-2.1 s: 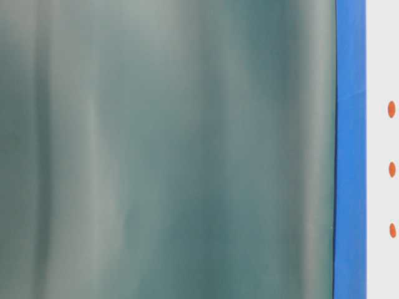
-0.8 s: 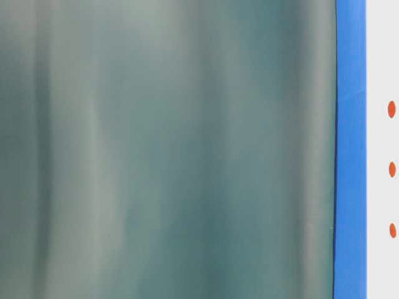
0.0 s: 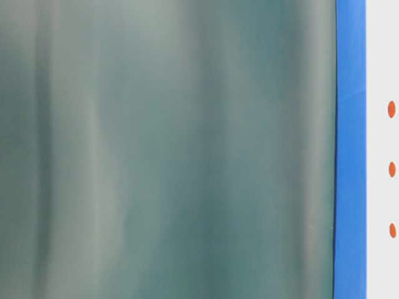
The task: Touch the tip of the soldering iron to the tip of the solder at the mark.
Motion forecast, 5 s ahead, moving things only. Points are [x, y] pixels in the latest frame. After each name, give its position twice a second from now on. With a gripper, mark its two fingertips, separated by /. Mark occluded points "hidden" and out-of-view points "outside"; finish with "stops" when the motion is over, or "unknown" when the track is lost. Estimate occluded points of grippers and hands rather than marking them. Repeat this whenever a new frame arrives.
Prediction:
red-handled soldering iron: hidden hidden hidden hidden hidden hidden [355, 28] [332, 56] [331, 61] [331, 65] [332, 68]
yellow solder wire: hidden hidden hidden hidden hidden hidden [366, 271] [340, 262] [352, 268] [364, 275] [383, 280]
left gripper: outside outside outside outside outside outside [358, 285]/[356, 281] [341, 267]/[339, 261] [347, 281]/[345, 276] [353, 295]/[350, 290] [373, 297]/[371, 293]
right gripper: outside outside outside outside outside outside outside [343, 40]/[346, 32] [342, 45]/[345, 36] [341, 50]/[344, 41] [343, 51]/[346, 43]

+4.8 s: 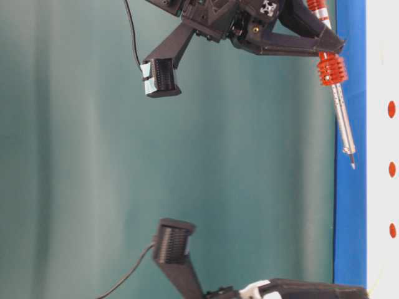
red-handled soldering iron: [331, 66] [336, 74] [348, 108] [356, 129] [359, 129] [362, 128] [362, 128] [363, 127] [363, 127] [363, 127] [342, 114]
yellow solder wire: [377, 282] [390, 278] [390, 278] [390, 278] [390, 278] [390, 278] [390, 278] [390, 277] [390, 277] [358, 281] [352, 283]
left gripper: [369, 297]/[367, 292] [379, 298]/[376, 295] [379, 298]/[376, 294] [378, 298]/[376, 293] [378, 298]/[376, 293] [378, 298]/[376, 293] [378, 298]/[376, 293] [378, 297]/[376, 293] [378, 297]/[375, 293] outside outside
right gripper: [342, 50]/[345, 41] [345, 58]/[349, 50] [357, 93]/[360, 84] [365, 114]/[368, 105] [369, 114]/[372, 105] [373, 113]/[375, 104] [374, 113]/[376, 104] [374, 113]/[376, 103] [374, 112]/[377, 103] [374, 112]/[377, 103] [352, 99]/[355, 91]

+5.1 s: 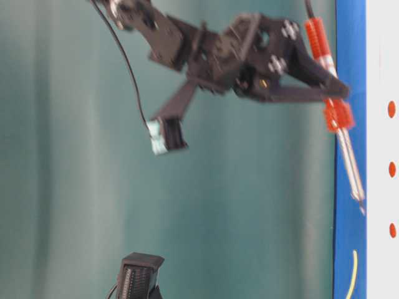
red-handled soldering iron: [337, 111] [327, 57] [327, 56] [332, 54] [346, 56] [359, 59] [365, 65] stops
yellow solder wire: [353, 283] [350, 280] [346, 264] [360, 239] [365, 241] [370, 245] [372, 246] [373, 246] [373, 247] [368, 250] [360, 256]
left gripper: outside outside [344, 276]/[342, 269] [377, 228]/[374, 220] [382, 231]/[378, 223] [385, 235]/[382, 227] [388, 235]/[385, 227] [389, 236]/[386, 228] [389, 236]/[386, 228] [380, 244]/[377, 236] [366, 256]/[363, 249]
right gripper: [347, 96]/[349, 88] [337, 41]/[340, 32] [337, 38]/[340, 29] [342, 36]/[345, 27] [356, 39]/[359, 29] [370, 41]/[373, 32] [377, 48]/[380, 38] stops

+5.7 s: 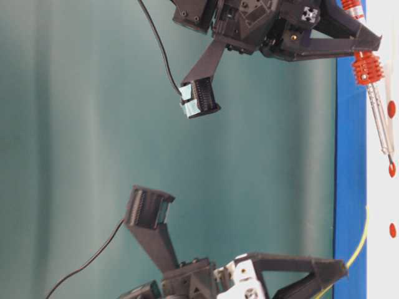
red-handled soldering iron: [366, 65] [346, 57] [327, 22] [325, 3] [333, 2] [341, 3] [349, 5] [357, 6] stops
yellow solder wire: [350, 263] [349, 265] [348, 263] [332, 245] [327, 211] [333, 208] [338, 212] stops
left gripper: [347, 273]/[345, 265] [345, 277]/[343, 269] [345, 275]/[343, 267] [344, 237]/[341, 230] [364, 172]/[361, 166] [377, 164]/[374, 156] [385, 168]/[382, 160] stops
right gripper: [378, 47]/[381, 37] [357, 40]/[360, 31] outside outside outside outside outside outside outside outside outside

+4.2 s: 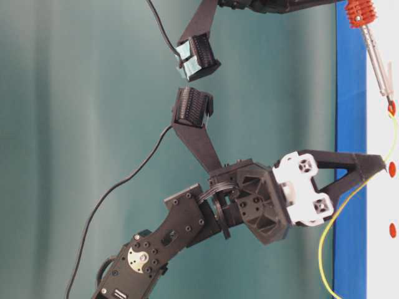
red-handled soldering iron: [359, 8] [359, 9] [359, 9] [359, 9] [359, 9] [359, 9] [358, 8] [349, 6] [337, 6] [325, 6] hidden
yellow solder wire: [339, 212] [340, 212] [340, 212] [340, 212] [336, 216] [323, 225] [314, 236] [323, 247] [349, 258] [375, 268] hidden
left gripper: [386, 168]/[383, 160] [387, 168]/[384, 160] [388, 168]/[385, 160] [388, 168]/[385, 159] [378, 176]/[375, 169] [351, 199]/[348, 192] [329, 222]/[326, 215] [329, 238]/[325, 230] outside outside outside

